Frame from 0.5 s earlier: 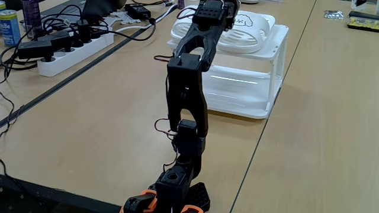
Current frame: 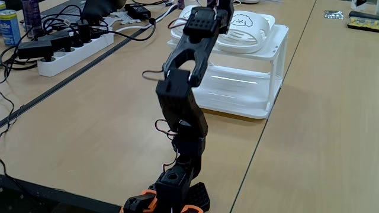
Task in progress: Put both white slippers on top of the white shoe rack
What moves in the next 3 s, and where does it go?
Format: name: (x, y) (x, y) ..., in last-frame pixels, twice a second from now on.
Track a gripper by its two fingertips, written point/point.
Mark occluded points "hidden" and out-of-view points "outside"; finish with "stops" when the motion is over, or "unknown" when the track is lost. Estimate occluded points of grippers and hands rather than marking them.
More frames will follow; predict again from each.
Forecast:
gripper: (230, 8)/(230, 10) outside (194, 6)/(194, 6) (174, 36)/(174, 35) stops

